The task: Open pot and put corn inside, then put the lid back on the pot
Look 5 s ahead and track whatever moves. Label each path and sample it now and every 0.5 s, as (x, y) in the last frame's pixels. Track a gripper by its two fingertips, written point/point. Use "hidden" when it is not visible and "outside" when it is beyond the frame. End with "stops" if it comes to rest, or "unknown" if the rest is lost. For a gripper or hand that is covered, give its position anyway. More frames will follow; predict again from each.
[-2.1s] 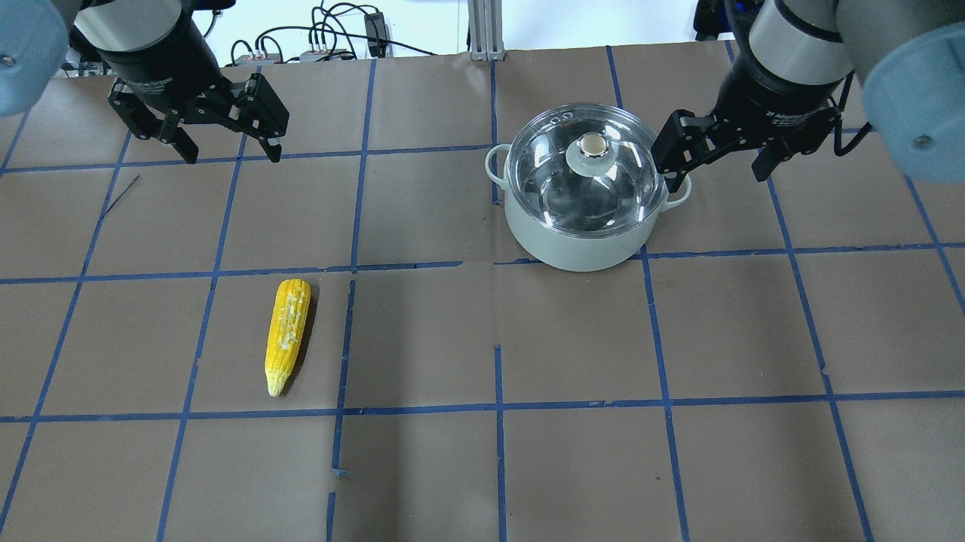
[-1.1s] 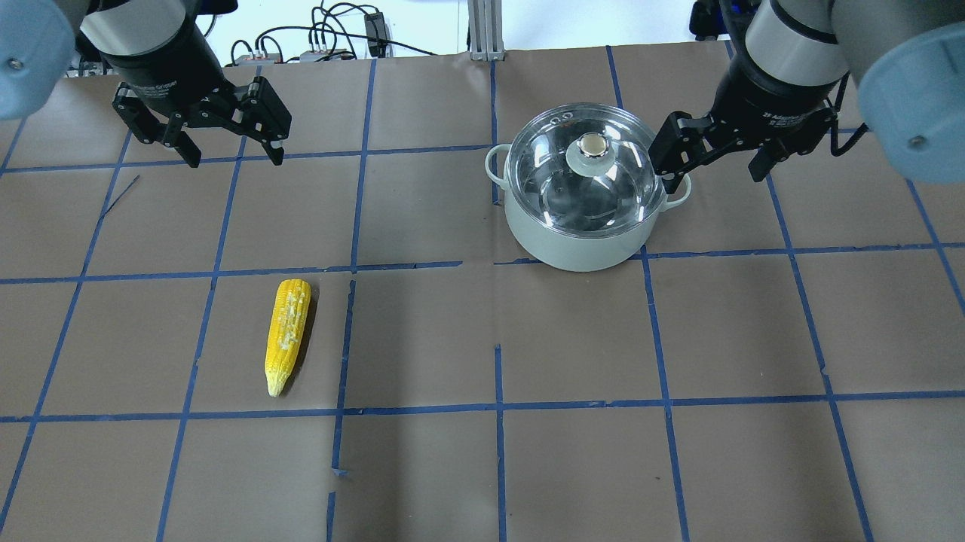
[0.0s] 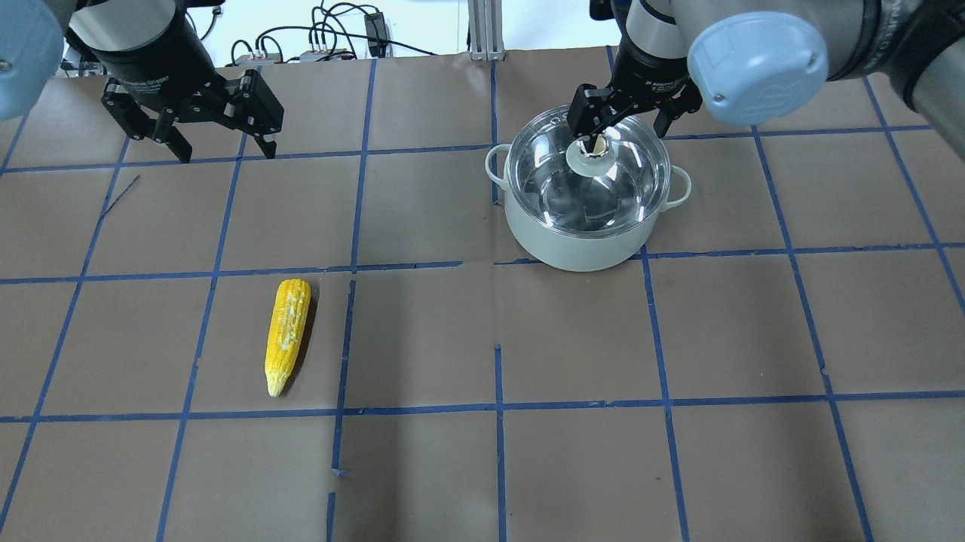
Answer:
glass pot lid: (587, 169) (587, 169) (587, 169) (587, 169) (587, 169) (601, 172) (625, 178) (649, 184) (671, 223) (680, 244) (681, 245)
robot's left gripper: (192, 157)/(270, 153) (195, 160)/(272, 156) (200, 168)/(275, 164) (201, 169)/(276, 166) (201, 170)/(276, 166) (202, 170)/(276, 166) (200, 167)/(274, 165) (184, 211)/(252, 211) (223, 279)/(280, 279) (252, 309)/(303, 309) (268, 316)/(307, 317)
robot's right gripper: (590, 147)/(654, 134) (582, 140)/(643, 128) (570, 136)/(628, 124) (559, 144)/(611, 133) (562, 150)/(609, 139) (572, 152)/(602, 145) (585, 139)/(616, 132) (628, 154)/(665, 145) (654, 199)/(694, 191) (659, 220)/(699, 212) (660, 220)/(700, 212)

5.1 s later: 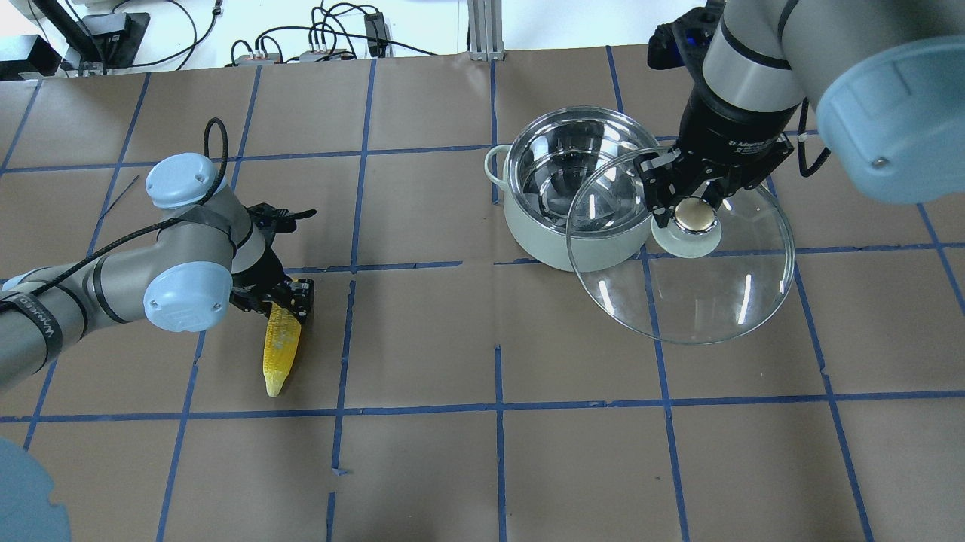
glass pot lid: (682, 245) (682, 244) (698, 243) (719, 248) (725, 280) (728, 294) (730, 294) (694, 248) (656, 201) (618, 153) (603, 157)
yellow corn cob: (287, 334) (317, 314) (386, 267) (443, 220) (511, 165) (561, 148) (564, 180) (572, 182) (581, 182) (590, 182) (591, 182)
robot's left gripper: (274, 317)/(306, 317) (308, 292)/(324, 292) (378, 239)/(395, 237) (449, 178)/(466, 175) (512, 133)/(530, 131) (549, 124)/(567, 122) (539, 135)/(586, 131) (474, 135)/(535, 133) (348, 131)/(414, 131) (243, 197)/(319, 199) (214, 206)/(293, 205)
robot's right gripper: (660, 220)/(700, 211) (660, 219)/(700, 211) (672, 218)/(712, 210) (701, 229)/(741, 223) (704, 258)/(745, 252) (707, 266)/(748, 260) (708, 266)/(749, 260) (702, 250)/(742, 245) (655, 170)/(693, 166) (602, 125)/(636, 119) (588, 130)/(620, 124)

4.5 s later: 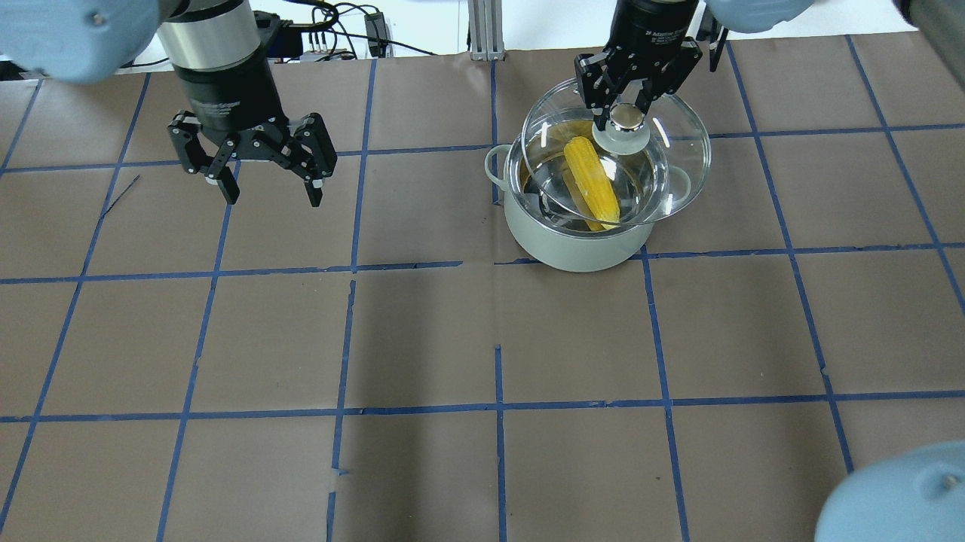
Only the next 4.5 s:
glass pot lid: (615, 149) (602, 157) (591, 164) stops
robot's left gripper: (239, 199)/(315, 201) (214, 204)/(293, 203) (212, 180)/(291, 177) stops
robot's right gripper: (600, 125)/(634, 119) (588, 130)/(619, 125) (575, 140)/(605, 134) (573, 148)/(602, 142) (574, 150)/(603, 144) (577, 146)/(606, 140) (563, 135)/(619, 125) (582, 137)/(648, 125) (611, 151)/(688, 141) (613, 176)/(691, 166)

